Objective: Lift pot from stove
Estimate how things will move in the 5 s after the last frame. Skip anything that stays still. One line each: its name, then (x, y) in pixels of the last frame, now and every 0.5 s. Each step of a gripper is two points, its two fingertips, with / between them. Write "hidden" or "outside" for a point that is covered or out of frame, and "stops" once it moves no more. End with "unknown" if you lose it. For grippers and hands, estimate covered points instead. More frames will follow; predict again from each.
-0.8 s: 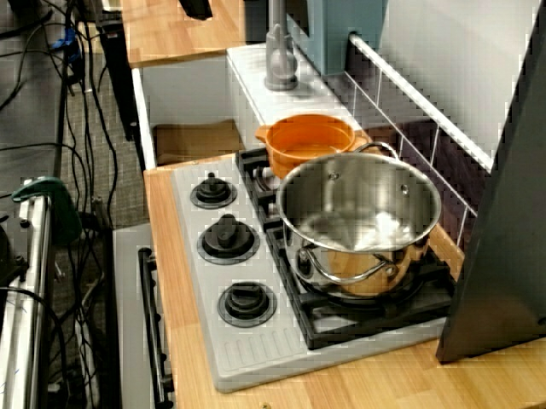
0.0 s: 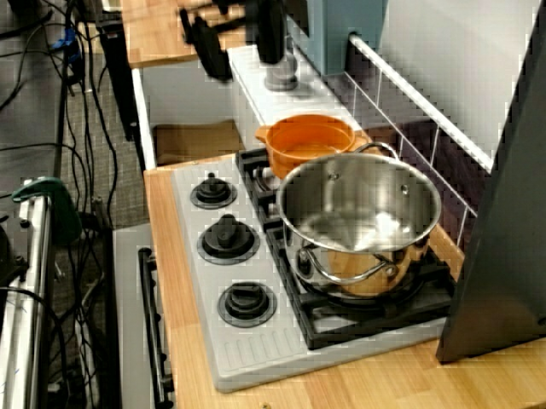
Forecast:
orange plastic pot: (311, 147) (311, 147) (311, 147) (307, 147) (299, 129) (287, 83) (274, 39) (261, 7) hidden hidden hidden
black robot gripper: (223, 80)/(272, 61) (251, 137)/(296, 119) (257, 165)/(300, 146) (262, 172)/(290, 155) (260, 150)/(275, 133) (243, 97)/(259, 76) (226, 53)/(242, 33) (208, 14)/(225, 4) outside outside outside

